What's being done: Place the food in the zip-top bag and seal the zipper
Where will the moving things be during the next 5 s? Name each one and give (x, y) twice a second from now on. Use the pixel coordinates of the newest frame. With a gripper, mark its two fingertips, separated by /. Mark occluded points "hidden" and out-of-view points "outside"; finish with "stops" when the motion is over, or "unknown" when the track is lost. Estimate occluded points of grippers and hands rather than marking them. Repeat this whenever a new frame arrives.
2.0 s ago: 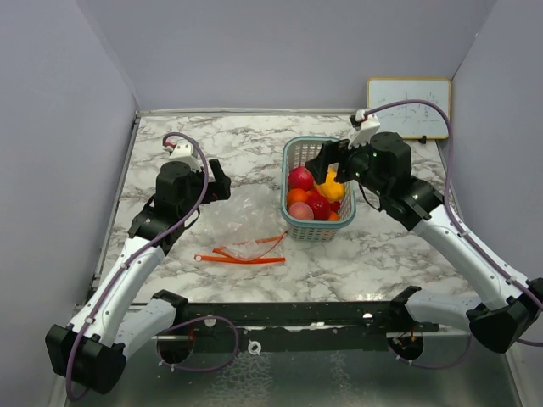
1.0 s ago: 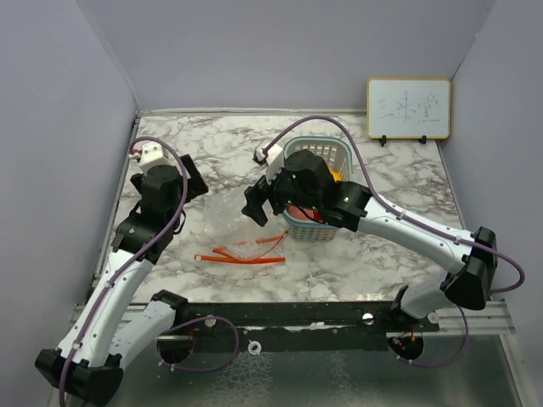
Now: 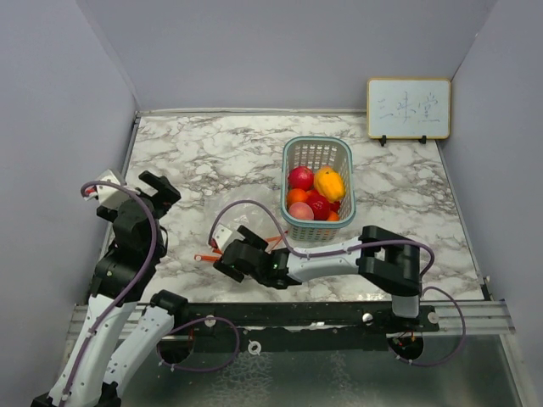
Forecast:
clear zip-top bag with orange zipper: (243, 222) (240, 200) (228, 165) (235, 164) (244, 167) (234, 170) (229, 161) (226, 186) stops
robot's left gripper: (136, 197)/(163, 177) (138, 198)/(163, 180) (179, 187)/(199, 184) (210, 184)/(226, 186) (213, 187)/(229, 189) (226, 185)/(232, 184) (206, 168)/(206, 168) (209, 192)/(209, 192) (204, 197)/(204, 197) (206, 192)/(206, 192) (213, 191)/(213, 191)
robot's right gripper: (231, 263)/(247, 240) (245, 235)/(246, 234) (231, 192)/(233, 190) (234, 196)/(236, 195) (242, 189)/(243, 188) (236, 195)/(237, 194) (270, 171)/(272, 171) (251, 186)/(276, 171) (252, 197)/(277, 172) (296, 176)/(327, 166) (312, 179)/(341, 169)

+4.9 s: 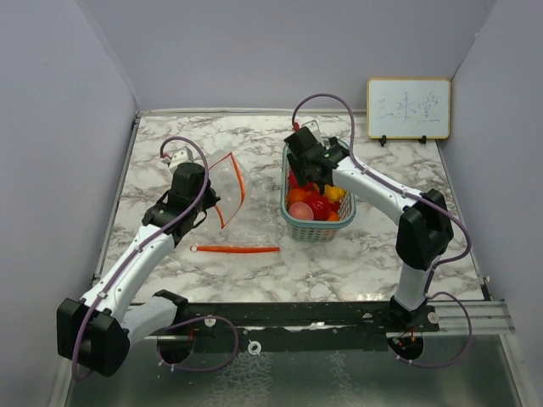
clear zip-top bag with orange zipper: (226, 185) (226, 185) (227, 187) (234, 187) (235, 188) (243, 198) (242, 199) (242, 201) (238, 188) (236, 181) (233, 178)
yellow bell pepper: (333, 189) (337, 192) (322, 174) (240, 189) (243, 182) (254, 178) (252, 191) (251, 203) (246, 194) (250, 187) (239, 191)
robot's left gripper: (213, 191)/(213, 191) (214, 192)/(214, 192) (218, 193)/(218, 193) (224, 189)/(224, 189) (223, 186)/(223, 186) (239, 195)/(239, 195) (242, 185)/(242, 185) (241, 196)/(241, 196) (233, 182)/(233, 182) (223, 186)/(223, 186) (214, 181)/(214, 181)
robot's right gripper: (309, 177)/(339, 167) (323, 188)/(345, 181) (296, 166)/(318, 157) (226, 191)/(233, 179) (230, 178)/(244, 170) (240, 172)/(260, 166) (247, 185)/(273, 178) (251, 180)/(281, 170) (261, 193)/(287, 183) (269, 183)/(270, 182) (251, 181)/(252, 180)

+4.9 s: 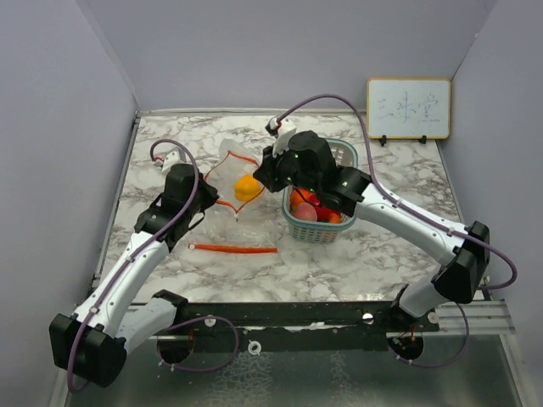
clear zip-top bag with orange zipper: (235, 176) (231, 182) (236, 193) (237, 193) (237, 193) (237, 193) (237, 193) (237, 193) (240, 195) (244, 197) (244, 193)
clear zip-top bag with orange zipper: (235, 220) (219, 226) stops
yellow bell pepper: (248, 188) (223, 196) (224, 201) stops
dark red apple: (320, 208) (320, 208) (320, 208) (323, 209) (331, 209) (333, 208) (334, 208) (335, 207) (335, 204) (335, 204) (329, 203)
pink peach: (304, 214) (304, 214) (305, 214) (309, 216) (321, 221) (324, 221) (327, 222) (326, 220) (319, 216) (322, 217) (323, 220)
robot's left gripper: (214, 189)/(214, 189) (224, 200)/(224, 200) (226, 198)/(226, 198) (227, 198)/(227, 198) (228, 198)/(228, 198) (227, 198)/(227, 198) (227, 198)/(227, 198) (228, 197)/(228, 197) (228, 199)/(228, 199) (235, 201)/(235, 201) (236, 197)/(236, 197)
robot's right gripper: (254, 175)/(255, 174) (247, 189)/(273, 172) (296, 190)/(328, 180) (295, 205)/(321, 196) (313, 205)/(316, 203) (319, 197)/(344, 190) (322, 204)/(350, 199) (321, 204)/(347, 199) (317, 194)/(340, 189) (309, 186)/(341, 179) (314, 207)/(343, 201)

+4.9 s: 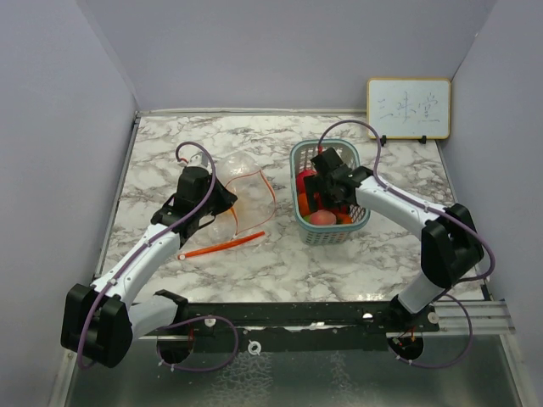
clear zip-top bag with orange zipper: (244, 193) (244, 195) (243, 196) (247, 197) (250, 197) (251, 197) (251, 198) (252, 198) (253, 199) stops
yellow bell pepper: (227, 203) (228, 206) (229, 209) (230, 212) (230, 215) (229, 217) (228, 218) (229, 218) (232, 220) (234, 223) (236, 221)
dark red apple: (333, 203) (303, 198) (273, 193) (258, 188) (254, 199) (252, 206) (251, 206) (252, 207) (254, 206) stops
pink peach: (322, 220) (325, 220) (327, 220) (329, 220) (330, 219) (328, 213) (321, 200) (299, 192) (272, 193) (271, 197) (269, 202)
robot's left gripper: (236, 197)/(236, 197) (237, 197)/(237, 197) (242, 193)/(242, 193) (247, 192)/(247, 192) (248, 192)/(248, 192) (248, 196)/(248, 196) (248, 196)/(248, 196) (249, 194)/(249, 194) (251, 195)/(251, 195) (251, 193)/(251, 193) (253, 189)/(253, 189)
robot's right gripper: (314, 207)/(343, 201) (310, 188)/(335, 182) (252, 203)/(267, 190) (245, 186)/(270, 174) (290, 181)/(322, 173) (319, 221)/(350, 215) (319, 217)/(338, 213) (284, 187)/(298, 180) (257, 188)/(269, 182) (256, 184)/(280, 174) (295, 178)/(327, 173)

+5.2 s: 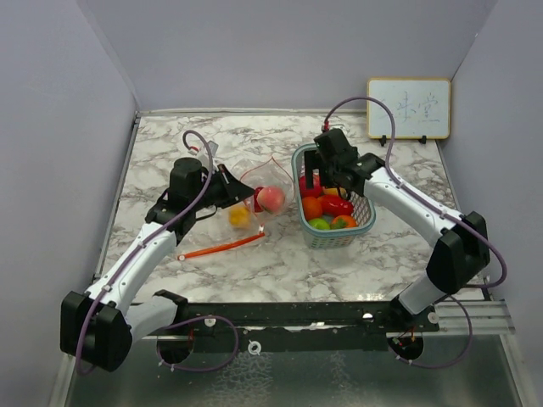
clear zip-top bag with orange zipper: (258, 195) (260, 198) (260, 198) (260, 200) (260, 202) (260, 202) (262, 195) (263, 197) (268, 191) (269, 187) (265, 181)
yellow bell pepper: (239, 216) (239, 218) (239, 218) (239, 220) (239, 222) (240, 220) (245, 218) (249, 228) (259, 223) (262, 220) (272, 209)
dark red apple: (260, 199) (263, 203) (263, 203) (263, 205) (263, 207) (264, 206) (263, 200) (256, 200) (261, 196) (264, 193) (272, 184)
pink peach: (271, 199) (274, 203) (274, 203) (274, 206) (274, 209) (274, 207) (273, 203) (252, 204) (257, 201) (258, 198) (273, 192)
yellow-orange peach: (333, 187) (329, 181) hidden hidden (327, 155) (293, 177) (277, 193) (280, 187) (279, 188) (277, 185) (270, 185)
robot's left gripper: (254, 190)/(254, 190) (257, 193)/(257, 193) (258, 193)/(258, 193) (258, 194)/(258, 194) (257, 198)/(257, 198) (259, 195)/(259, 195) (262, 188)/(262, 188) (265, 186)/(265, 186) (268, 176)/(268, 176) (266, 175)/(266, 175) (256, 175)/(256, 175)
robot's right gripper: (311, 180)/(343, 178) (320, 175)/(348, 176) (324, 175)/(347, 178) (327, 175)/(344, 177) (320, 152)/(339, 152) (291, 178)/(302, 167) (276, 190)/(286, 182) (278, 182)/(292, 176) (266, 188)/(289, 172) (282, 168)/(304, 160) (289, 169)/(291, 168)

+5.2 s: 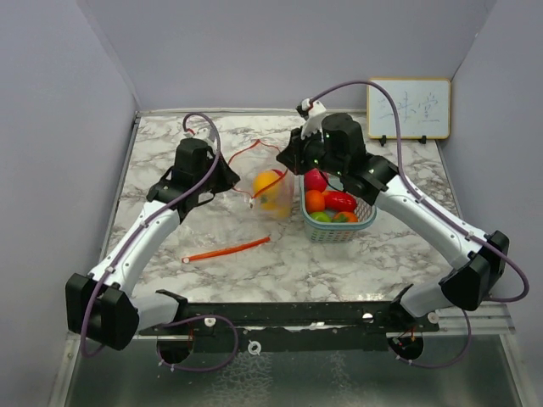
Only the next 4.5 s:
clear zip-top bag with orange zipper: (263, 178) (255, 179) (250, 175) (249, 178) (257, 190) (263, 191) (258, 194) (255, 197) (253, 196) (249, 198)
yellow bell pepper: (276, 205) (258, 206) (235, 201) (229, 198) (240, 209) (249, 212) (242, 213) (238, 215) (238, 215) (233, 218)
dark red apple: (275, 180) (260, 180) (248, 180) hidden hidden hidden hidden hidden hidden hidden
pink peach: (279, 190) (266, 190) (257, 187) (255, 192) (262, 205) (271, 206) (266, 211) (263, 214) (263, 212) (258, 211)
yellow-orange peach: (267, 185) (247, 190) (241, 183) (242, 180) (254, 185) (262, 184) (260, 189) (259, 193) (257, 191) (252, 192)
bright red apple: (316, 180) (316, 180) (316, 180) (316, 180) (316, 180) (316, 181) (320, 163) (301, 166) (270, 188) (264, 193)
robot's left gripper: (238, 177)/(238, 177) (231, 160)/(231, 160) (239, 164)/(239, 164) (243, 186)/(243, 186) (247, 153)/(247, 153) (256, 194)/(256, 194) (254, 177)/(254, 177) (255, 179)/(255, 179) (253, 175)/(253, 175) (251, 176)/(251, 176)
robot's right gripper: (277, 157)/(279, 157) (272, 156)/(273, 155) (269, 171)/(270, 170) (282, 150)/(310, 140) (316, 173)/(343, 172) (309, 186)/(334, 185) (313, 181)/(329, 180) (310, 163)/(325, 156) (269, 206)/(277, 195) (265, 205)/(278, 196)

